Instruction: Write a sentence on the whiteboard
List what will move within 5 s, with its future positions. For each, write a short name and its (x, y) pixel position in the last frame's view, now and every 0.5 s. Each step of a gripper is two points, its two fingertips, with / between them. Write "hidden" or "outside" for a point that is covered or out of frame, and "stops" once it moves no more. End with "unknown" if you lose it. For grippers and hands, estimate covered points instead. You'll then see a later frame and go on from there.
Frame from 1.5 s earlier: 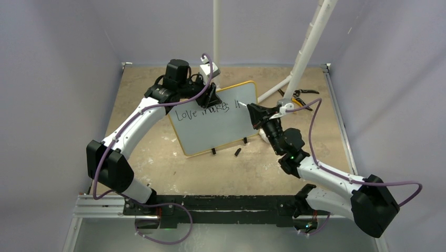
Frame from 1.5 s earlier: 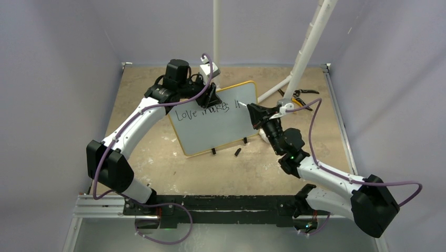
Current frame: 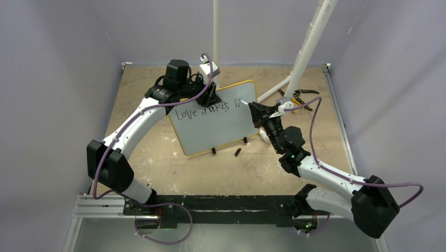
white marker pen: (251, 105) (252, 114) (250, 113) (250, 110) (250, 107) stops

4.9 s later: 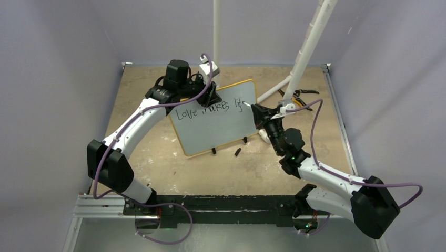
white marker pen: (254, 107) (253, 110) (255, 110) (258, 108) (250, 114) (228, 129) (210, 140) (205, 132) (203, 130) (204, 132) (204, 134)
robot's left gripper: (218, 94)/(222, 100) (218, 94)/(222, 100) (218, 94)/(222, 100) (218, 93)/(222, 99) (214, 90)/(223, 99) (207, 94)/(213, 100) stops
robot's right gripper: (254, 104)/(255, 104) (253, 106)/(254, 106) (254, 108)/(255, 107) (259, 106)/(260, 105) (257, 107)/(258, 107) (225, 130)/(226, 129) (209, 137)/(209, 136) (203, 129)/(204, 129) (202, 126)/(203, 126) (201, 129)/(202, 128) (204, 131)/(205, 130)

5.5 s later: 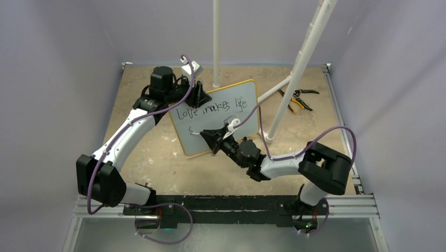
white marker pen: (203, 134) (206, 131) (207, 133) (208, 133) (207, 131) (207, 131) (209, 131) (210, 130) (209, 128) (211, 127) (214, 128)
robot's right gripper: (202, 131)/(203, 130) (205, 127)/(206, 127) (205, 127)/(206, 126) (208, 131)/(209, 130) (206, 127)/(207, 127) (207, 127)/(208, 126) (211, 129)/(212, 129) (209, 125)/(209, 124) (208, 125)/(209, 124) (213, 123)/(214, 123) (213, 125)/(214, 125)

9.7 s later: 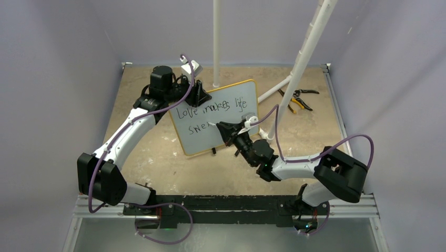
white marker pen: (219, 126) (220, 129) (223, 130) (223, 129) (223, 127) (225, 123) (223, 122) (224, 125) (227, 131) (229, 129) (231, 128)
robot's right gripper: (218, 122)/(219, 122) (219, 126)/(220, 126) (222, 127)/(223, 126) (223, 126)/(224, 126) (221, 124)/(222, 123) (225, 120)/(226, 119) (222, 117)/(223, 117) (223, 120)/(224, 119) (226, 128)/(227, 128) (229, 124)/(230, 124) (230, 124)/(231, 124)

